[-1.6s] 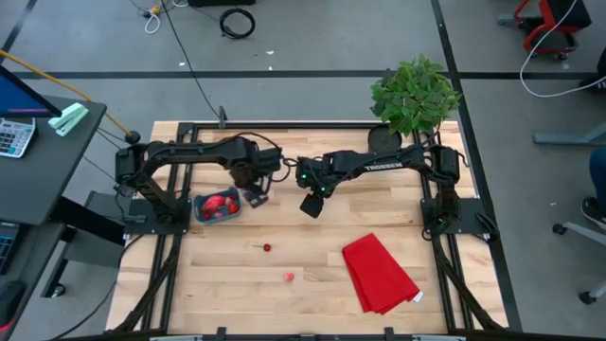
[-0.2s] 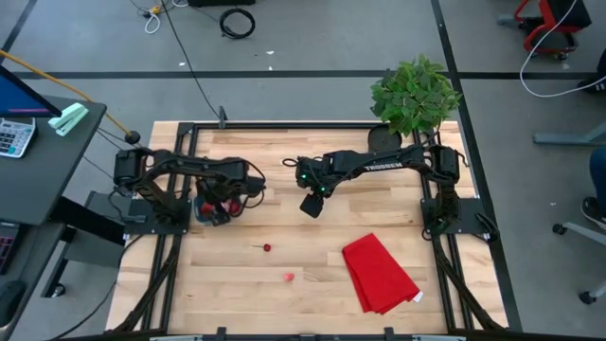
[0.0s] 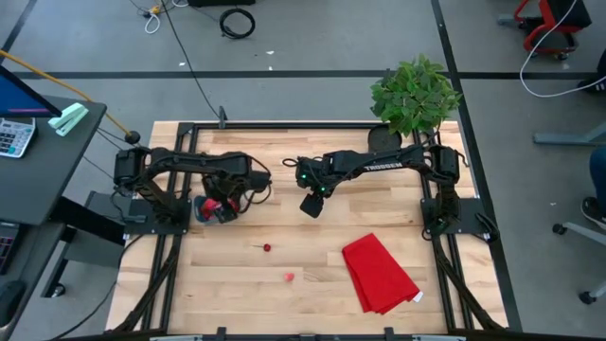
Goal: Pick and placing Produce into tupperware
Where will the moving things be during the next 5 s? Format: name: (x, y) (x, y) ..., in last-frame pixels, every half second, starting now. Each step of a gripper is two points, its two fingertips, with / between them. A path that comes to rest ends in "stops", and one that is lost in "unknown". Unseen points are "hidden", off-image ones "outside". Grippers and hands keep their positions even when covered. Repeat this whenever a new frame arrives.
robot's left gripper: (207, 195)/(213, 212) (246, 179)/(252, 196) (258, 177)/(265, 194) (261, 177)/(269, 193) (261, 177)/(269, 193) (261, 177)/(269, 193) (241, 170)/(250, 186) (224, 114)/(236, 128) (206, 90)/(220, 105) stops
robot's right gripper: (309, 205)/(314, 197) (316, 192)/(321, 183) (305, 179)/(310, 170) (303, 184)/(309, 176) (304, 186)/(309, 178) (305, 184)/(306, 184) (266, 199)/(266, 199) (232, 187)/(232, 187) (214, 188)/(214, 188) (223, 198)/(223, 198) (226, 198)/(226, 198)

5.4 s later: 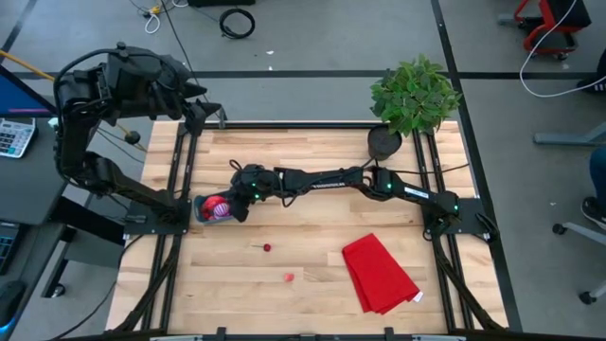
robot's left gripper: (206, 91)/(220, 106) (208, 100)/(219, 117) (226, 148)/(236, 163) (249, 210)/(257, 222) (258, 239)/(263, 253) (260, 234)/(266, 248) (251, 236)/(256, 251) (249, 237)/(254, 252) (250, 240)/(252, 247) (251, 243)/(251, 244) (251, 240)/(254, 252)
robot's right gripper: (225, 201)/(227, 197) (232, 220)/(233, 216) (299, 227)/(298, 220) (318, 207)/(317, 197) (318, 206)/(317, 196) (317, 206)/(316, 197) stops

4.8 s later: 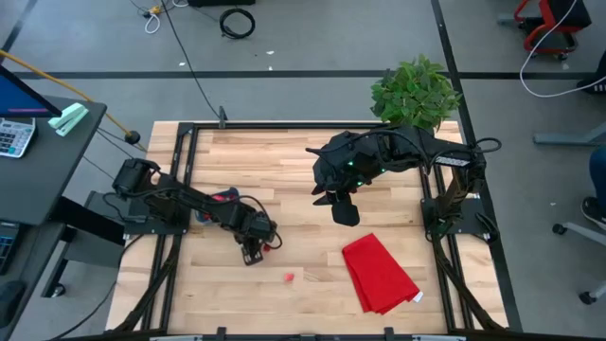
robot's left gripper: (251, 241)/(253, 250) (252, 241)/(255, 253) (244, 252)/(248, 264) (259, 256)/(264, 267) (260, 254)/(265, 261) (260, 255)/(261, 256) (259, 249)/(259, 249) (226, 214)/(226, 214) (226, 200)/(226, 200) (215, 203)/(215, 203) (210, 207)/(210, 208)

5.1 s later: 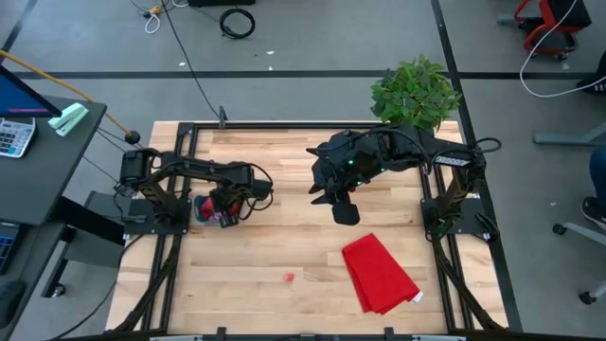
small pink fruit: (289, 277) (289, 277) (289, 277) (289, 277) (289, 277) (289, 277) (289, 277) (289, 277) (289, 270) (260, 214) (233, 196)
robot's left gripper: (214, 206)/(214, 207) (216, 200)/(217, 205) (222, 192)/(224, 199) (253, 167)/(255, 173) (260, 145)/(263, 150) (265, 143)/(268, 147) (265, 143)/(269, 147) (263, 145)/(265, 148) (237, 128)/(240, 131) (180, 104)/(184, 107) (162, 101)/(166, 104)
robot's right gripper: (311, 204)/(309, 194) (311, 204)/(309, 194) (317, 229)/(316, 220) (305, 245)/(301, 235) (304, 265)/(298, 254) (292, 280)/(284, 264) (295, 288)/(288, 273) (291, 283)/(286, 270) (287, 274)/(286, 267) (265, 219)/(265, 212) (223, 197)/(224, 189)

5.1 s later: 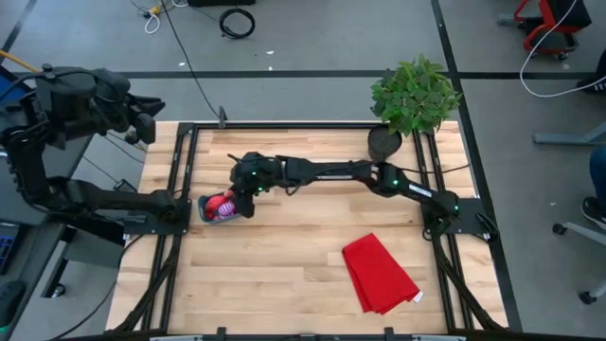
robot's left gripper: (162, 100)/(166, 104) (162, 100)/(166, 104) (162, 100)/(166, 104) (156, 99)/(161, 103) (83, 125)/(85, 128) (90, 136)/(92, 139) (103, 130)/(105, 133) (102, 129)/(104, 132) (101, 131)/(104, 133) (84, 150)/(86, 153) (131, 144)/(134, 147)
robot's right gripper: (225, 197)/(227, 190) (232, 202)/(234, 191) (243, 173)/(246, 160) (347, 131)/(345, 116) (412, 141)/(409, 123) (461, 138)/(451, 118) (447, 153)/(436, 134) (411, 174)/(401, 158) (403, 184)/(394, 171) (401, 185)/(394, 173) (391, 189)/(385, 179)

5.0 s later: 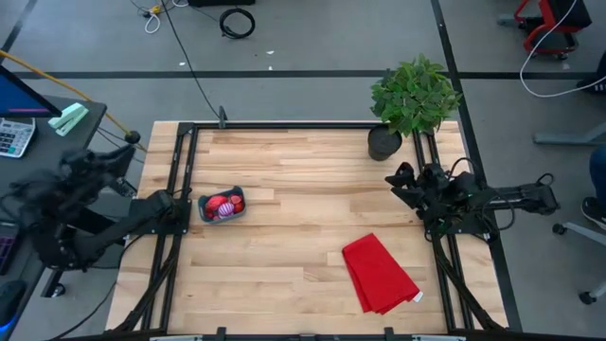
robot's left gripper: (131, 144)/(134, 147) (180, 142)/(183, 144) (212, 147)/(214, 149) (222, 152)/(224, 154) (222, 153)/(224, 155) (221, 151)/(224, 154) (222, 152)/(224, 154) (235, 181)/(235, 184) (237, 198)/(236, 201) stops
robot's right gripper: (391, 189)/(385, 179) (389, 190)/(383, 179) (377, 191)/(375, 182) stops

